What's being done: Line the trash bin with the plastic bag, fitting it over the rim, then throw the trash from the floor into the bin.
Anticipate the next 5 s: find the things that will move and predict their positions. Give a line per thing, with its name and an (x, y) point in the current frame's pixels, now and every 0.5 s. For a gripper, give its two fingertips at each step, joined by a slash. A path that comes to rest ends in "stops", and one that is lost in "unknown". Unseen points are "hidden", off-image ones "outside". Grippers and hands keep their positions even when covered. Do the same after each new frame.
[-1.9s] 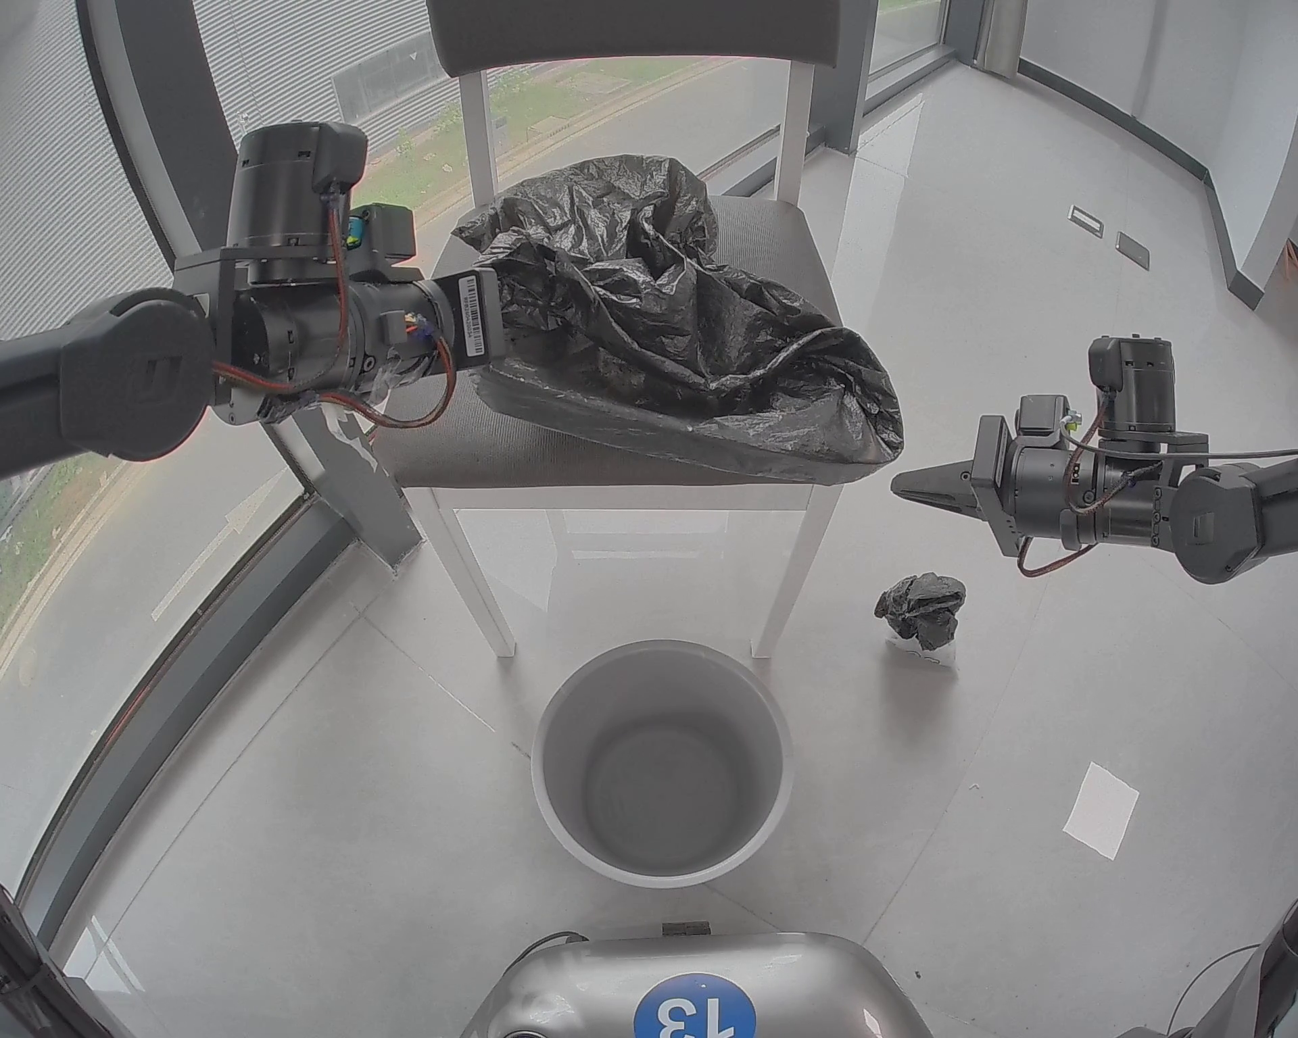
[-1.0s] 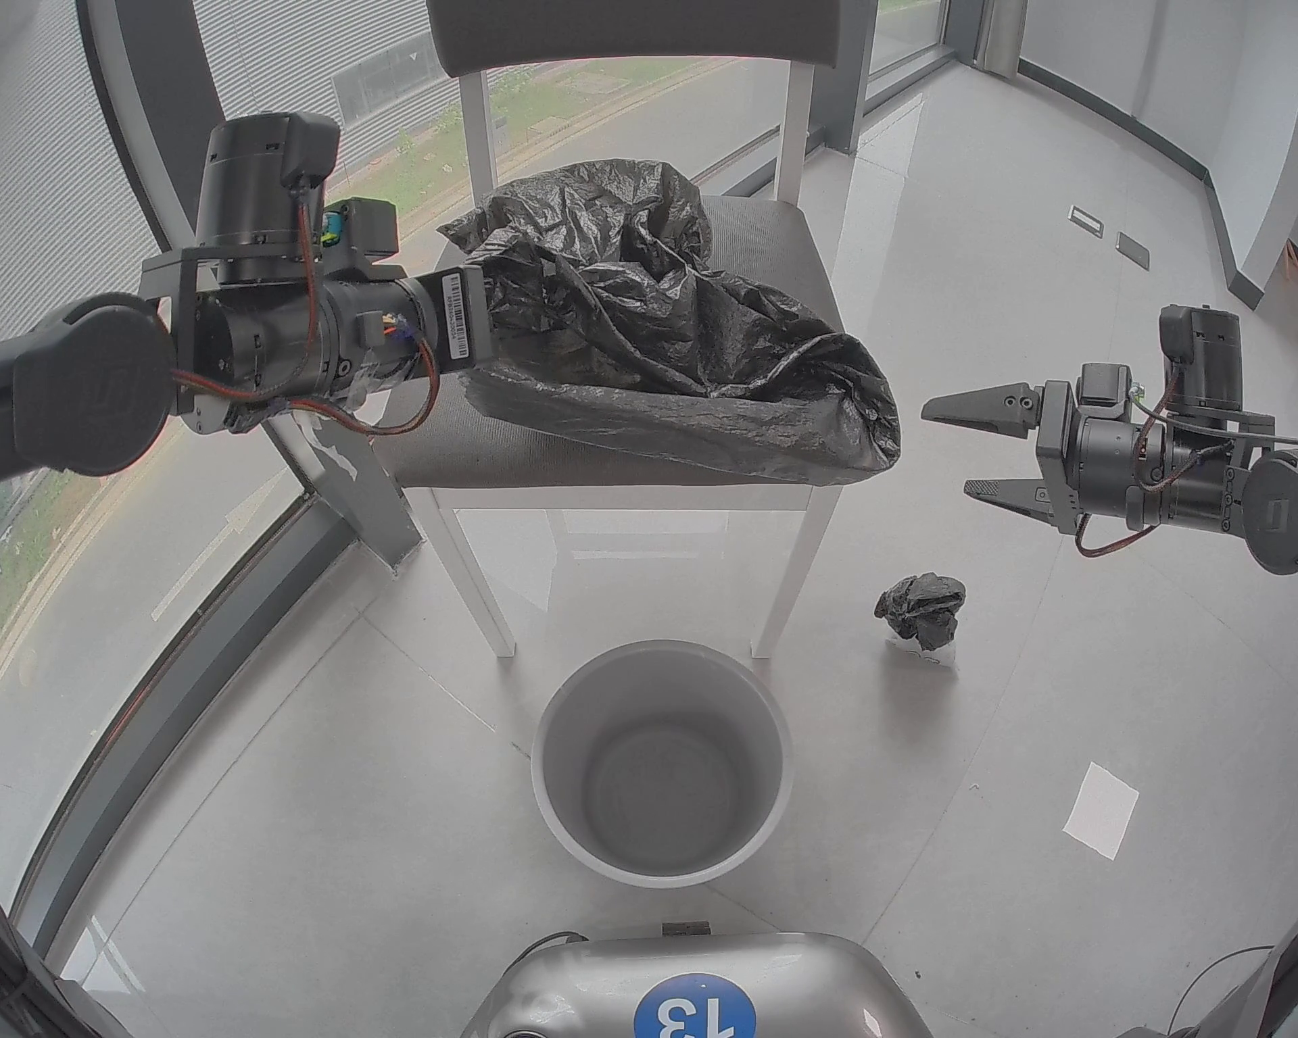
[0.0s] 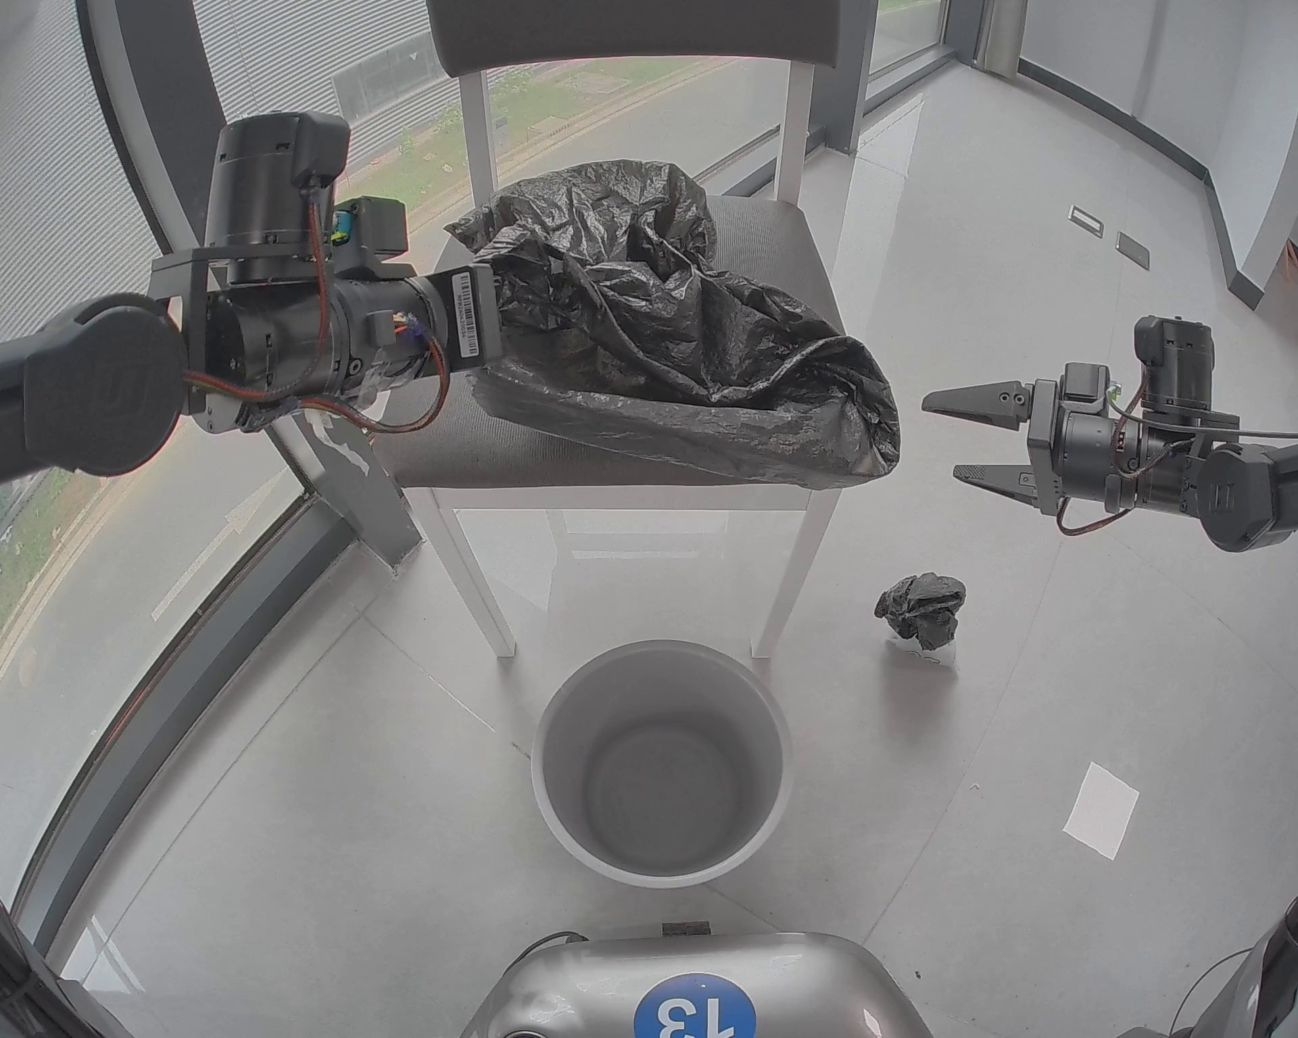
black plastic bin bag: (661, 343) (660, 341) (659, 339) (663, 344) (669, 350) (679, 359) (668, 414) (631, 533) (580, 687) (558, 823) (686, 848)
robot's left gripper: (495, 324)/(501, 323) (496, 326)/(501, 325) (488, 318)/(494, 317) (505, 320)/(511, 318) (509, 319)/(515, 318) (515, 321)/(521, 319) (488, 370)/(494, 369) (359, 544)/(365, 545) (228, 734)/(232, 737) (249, 801)/(253, 807) (448, 824)/(455, 830)
robot's right gripper: (926, 405)/(955, 471) (902, 407)/(926, 474) (879, 404)/(904, 467) (869, 405)/(891, 468) (872, 446)/(873, 449) (887, 465)/(888, 468) (917, 506)/(917, 510) (873, 592)/(874, 595) (896, 778)/(897, 780) (955, 863)/(955, 864) (1009, 854)/(1010, 856)

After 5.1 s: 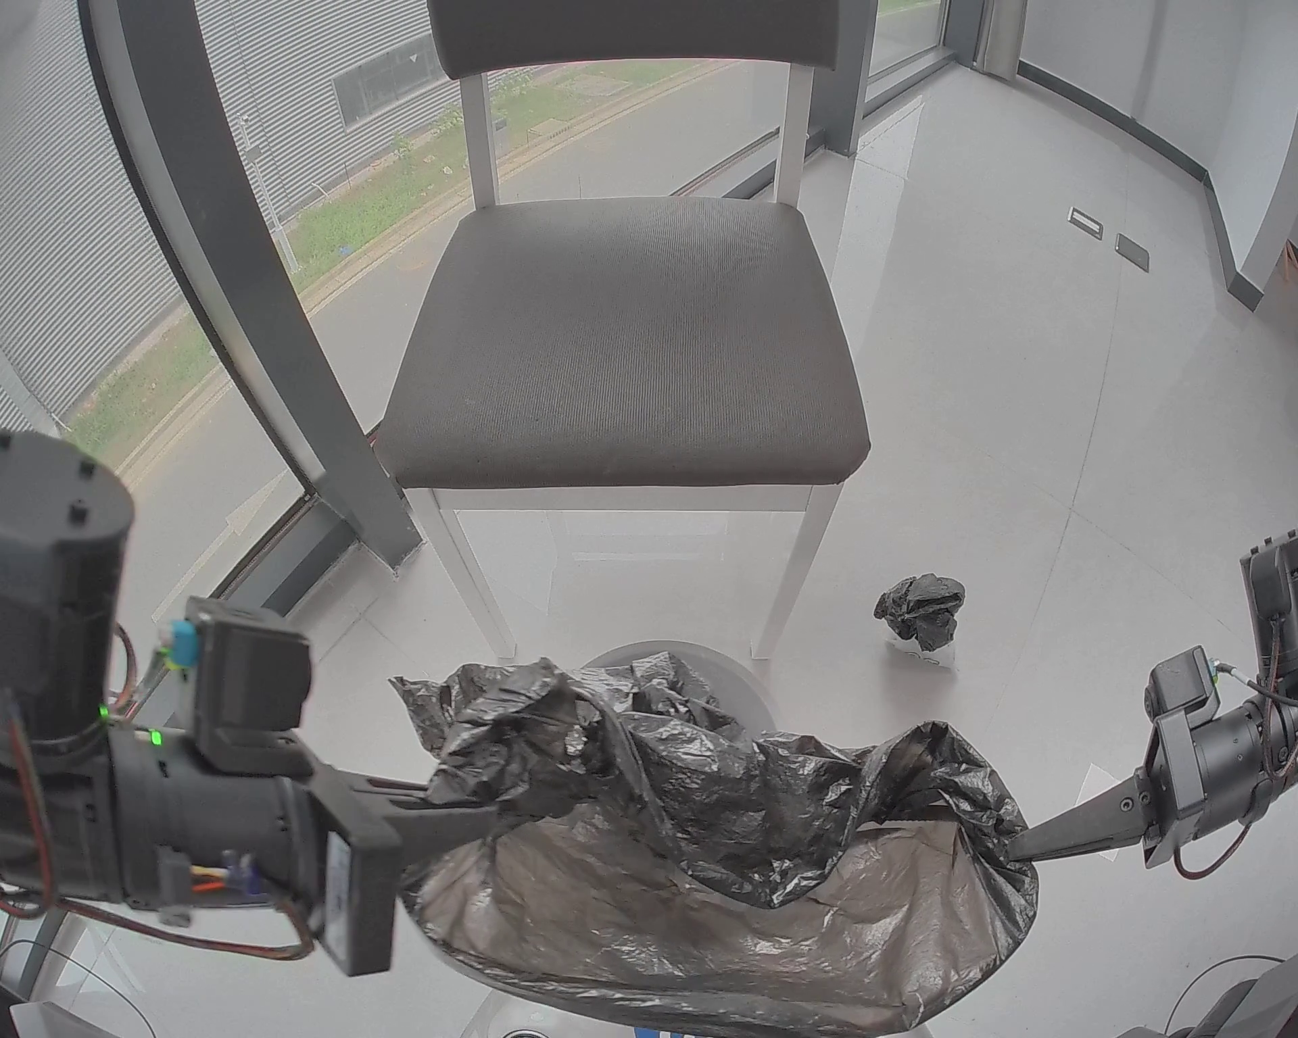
black plastic bin bag: (714, 851) (803, 845) (798, 800) (769, 757) (733, 751) (735, 764) (736, 757) (719, 727) (709, 711) (698, 677) (678, 669)
robot's left gripper: (488, 820)/(495, 825) (647, 797)/(654, 801) (660, 745)/(667, 747) (587, 685)/(593, 686) (528, 687)/(533, 688) (590, 712)/(596, 713) (637, 669)/(642, 670) (608, 635)/(613, 635) (596, 626)/(601, 626) (605, 572)/(611, 571) (602, 568)/(608, 567)
robot's right gripper: (1015, 850)/(1015, 852) (1025, 823)/(1026, 825) (1004, 799)/(1006, 801) (966, 725)/(968, 727) (920, 736)/(923, 739) (936, 749)/(939, 750) (920, 745)/(924, 746) (964, 718)/(967, 719) (980, 715)/(984, 717) (979, 706)/(982, 707) (971, 709)/(974, 710)

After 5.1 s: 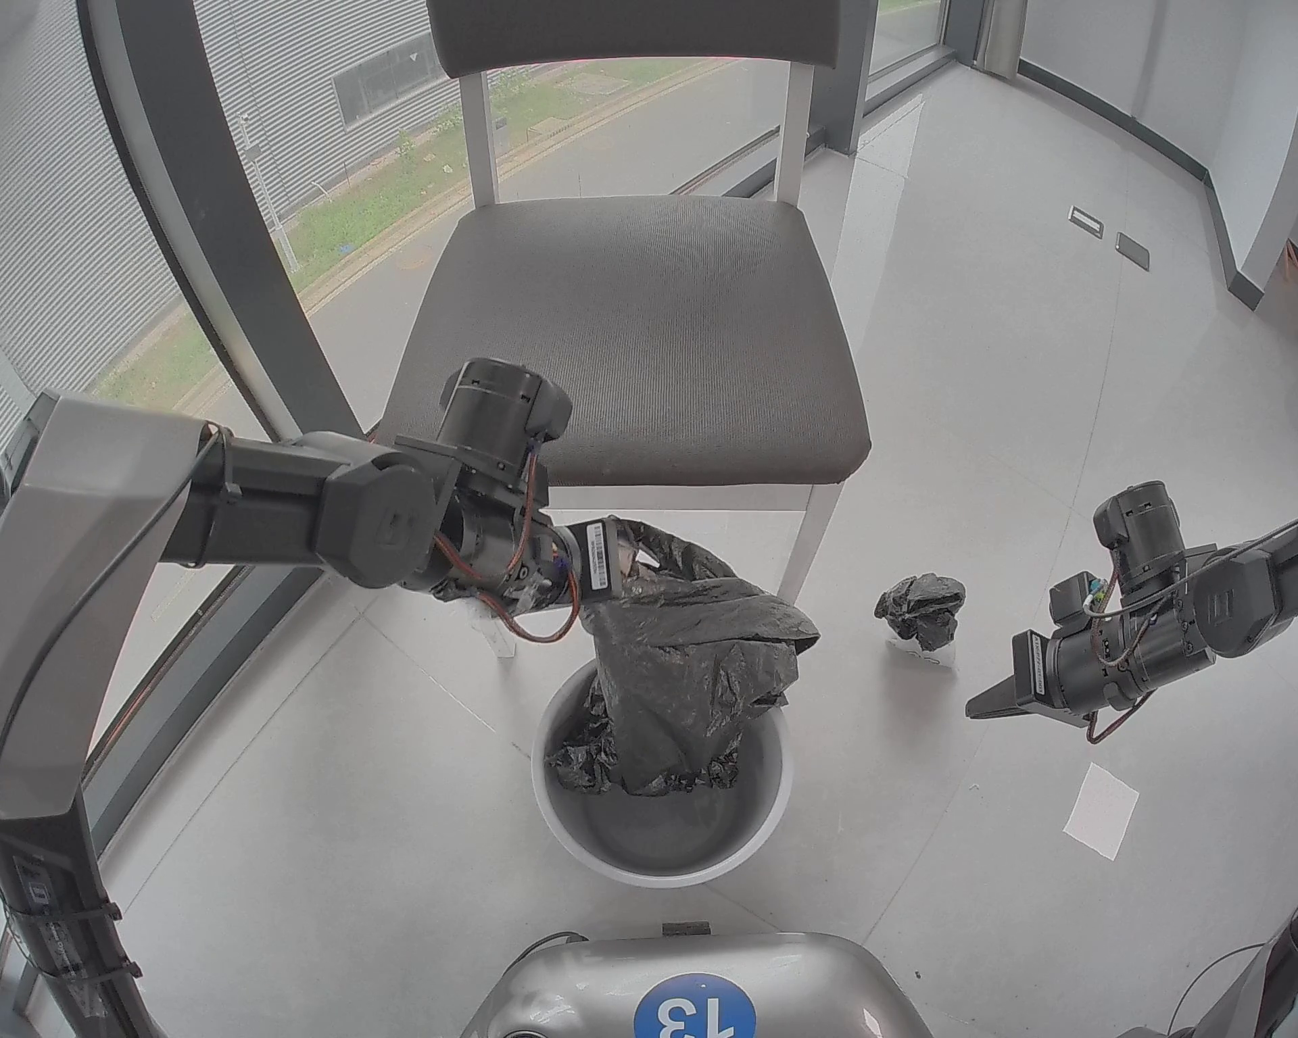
black plastic bin bag: (673, 673) (661, 693) (651, 710) (651, 710) (652, 711) (650, 719) (646, 731) stops
robot's left gripper: (595, 590)/(601, 589) (539, 685)/(544, 685) (526, 751)/(531, 752) (531, 753)/(536, 754) (547, 755)/(552, 756) (547, 759)/(553, 760) (513, 811)/(518, 813) (477, 819)/(501, 828) (441, 796)/(547, 834) (444, 773)/(552, 811) (452, 756)/(561, 792)
robot's right gripper: (970, 711)/(973, 712) (964, 710)/(968, 711) (955, 709)/(958, 710) (910, 694)/(980, 712) (866, 615)/(938, 641) (774, 562)/(846, 604) (756, 593)/(832, 631) (749, 596)/(826, 633) (744, 603)/(822, 640) (703, 570)/(775, 623) (690, 606)/(766, 662)

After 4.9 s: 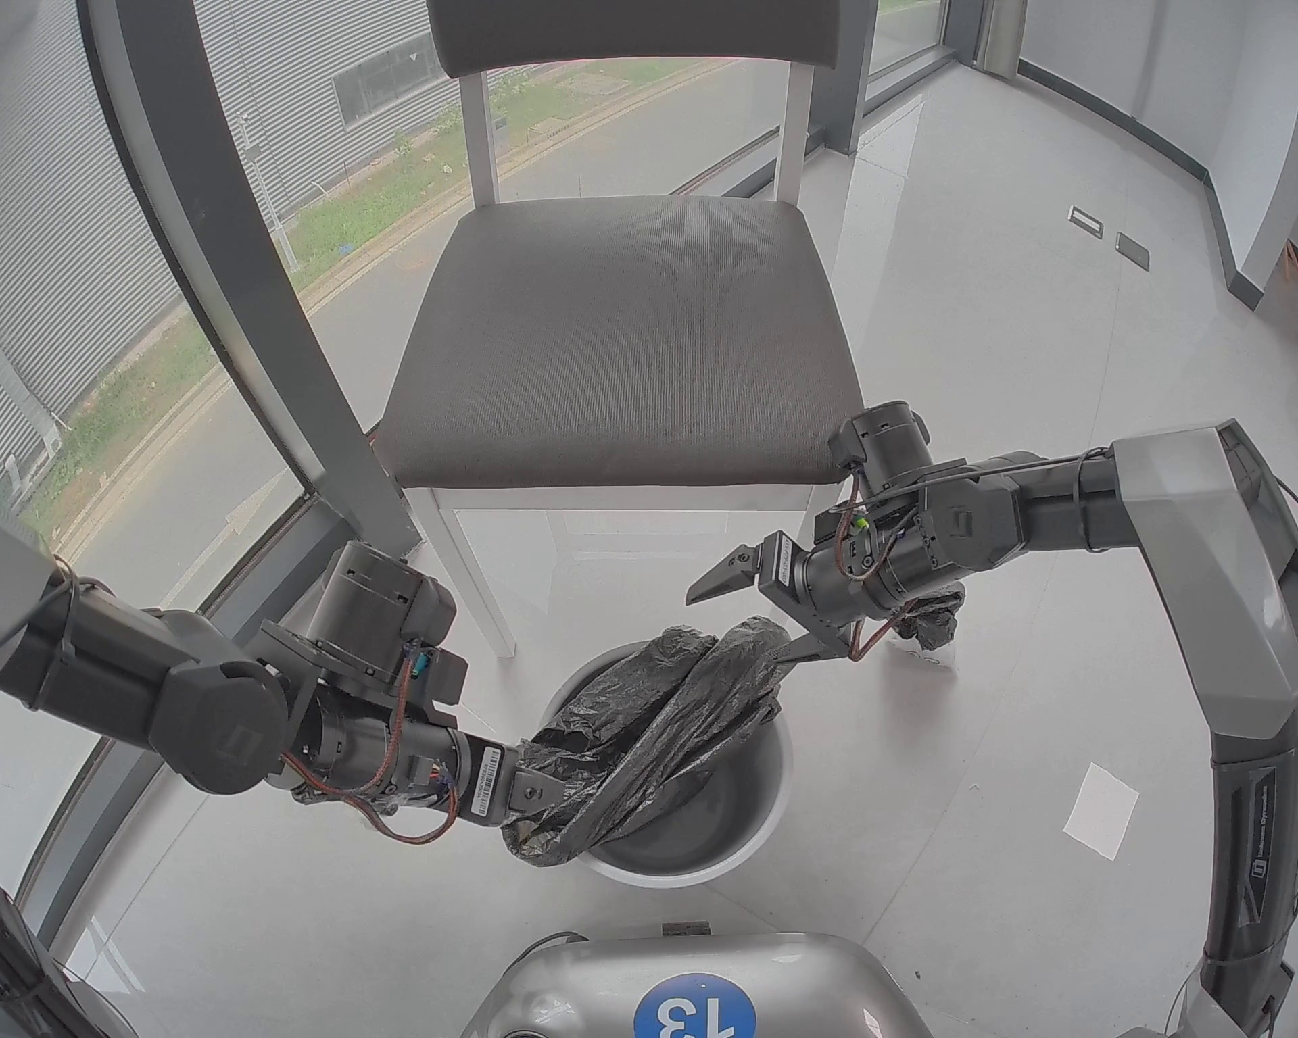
robot's left gripper: (451, 758)/(560, 795) (461, 745)/(570, 780) (465, 746)/(574, 781) (500, 754)/(610, 794) (534, 732)/(647, 775) (563, 751)/(673, 801) (619, 797)/(722, 849) (649, 801)/(748, 851) (653, 777)/(756, 816) (615, 744)/(715, 777) (630, 768)/(729, 805)
robot's right gripper: (691, 601)/(768, 657) (693, 635)/(770, 688) (716, 647)/(799, 694) (767, 686)/(854, 714) (847, 779)/(932, 782) (904, 788)/(987, 790) (926, 764)/(1004, 773) (935, 756)/(1012, 766) (950, 757)/(1024, 767) stops

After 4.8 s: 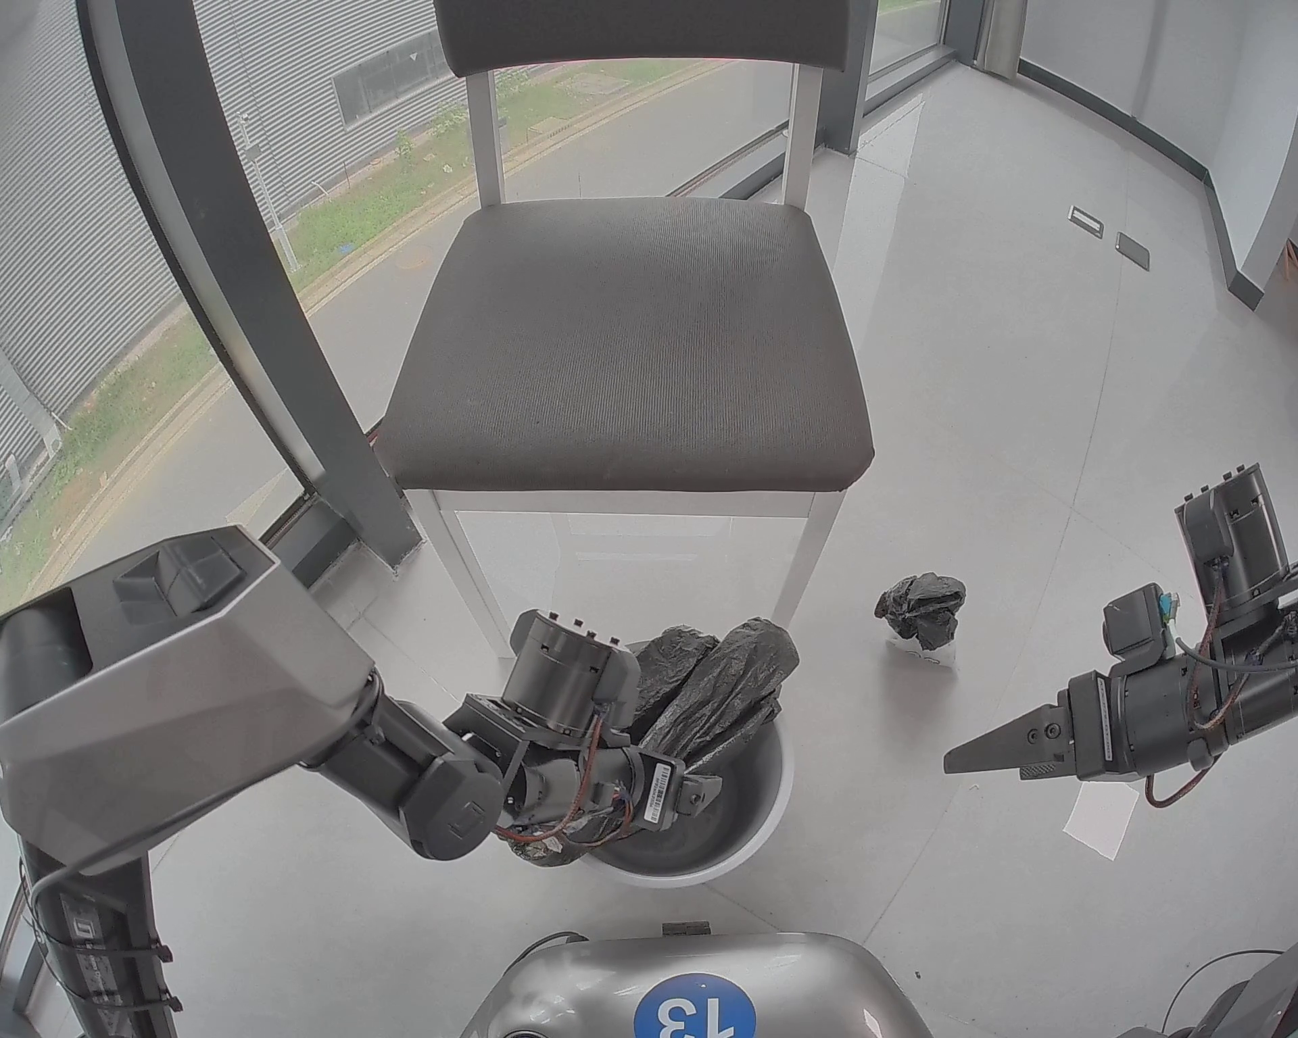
black plastic bin bag: (647, 740) (664, 754) (682, 768) (706, 813) (717, 832) stops
robot's left gripper: (617, 753)/(716, 787) (684, 794)/(727, 812) (727, 841)/(731, 844) (770, 950)/(773, 953) (783, 964)/(788, 967) (738, 931)/(825, 979) (731, 837)/(835, 893) (711, 799)/(808, 854) (711, 777)/(813, 822) (656, 683)/(763, 729) (589, 675)/(685, 743)
robot's right gripper: (951, 765)/(1025, 773) (953, 762)/(1026, 772) (956, 725)/(1028, 740) (968, 692)/(1038, 713) (969, 690)/(1038, 710) (962, 685)/(1032, 707) (949, 667)/(1022, 688) (1033, 657)/(1091, 666) (1057, 698)/(1100, 696) (1062, 703)/(1097, 703) (1074, 708)/(1100, 708)

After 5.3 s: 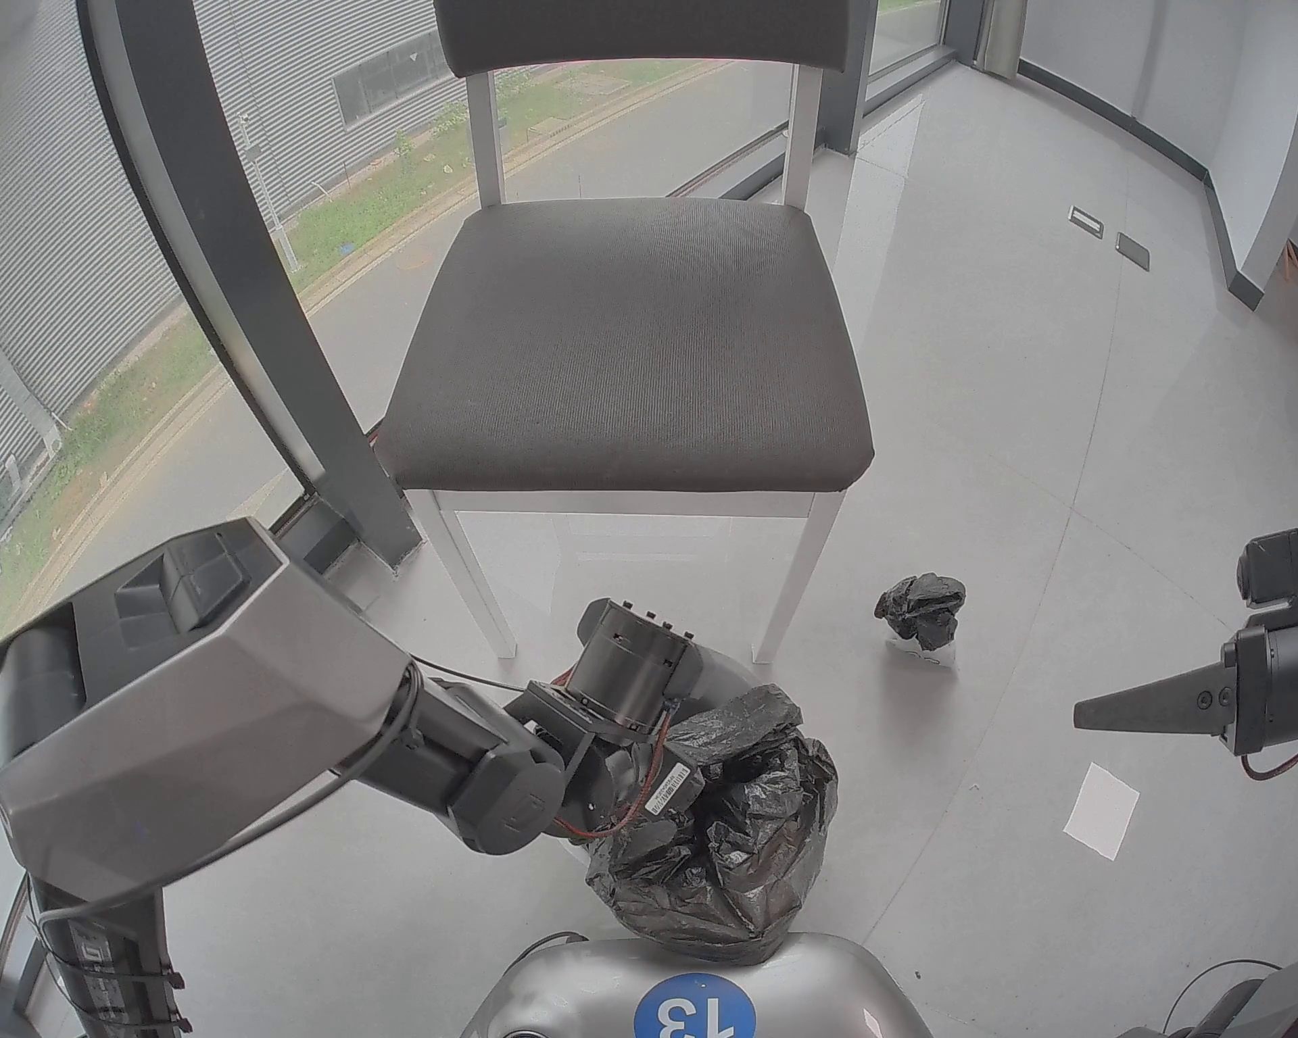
black plastic bin bag: (714, 827) (714, 827) (714, 827) (689, 784) (669, 756) (660, 746) stops
robot's left gripper: (596, 700)/(688, 768) (606, 716)/(693, 782) (657, 754)/(662, 758) (632, 670)/(637, 672) (575, 628)/(580, 630) (523, 631)/(527, 633) (515, 617)/(520, 619) (468, 605)/(565, 629) (430, 636)/(529, 664) (433, 683)/(539, 715) (488, 771)/(597, 809)
robot's right gripper: (1081, 716)/(1105, 713) (1082, 716)/(1103, 715) (1081, 714)/(1102, 714) (1082, 720)/(1103, 719) (1082, 718)/(1103, 717) (1079, 713)/(1101, 712) (1076, 721)/(1099, 718) (1075, 723)/(1098, 720) (1076, 731)/(1098, 725) (1078, 740)/(1100, 729) (1074, 750)/(1096, 736)

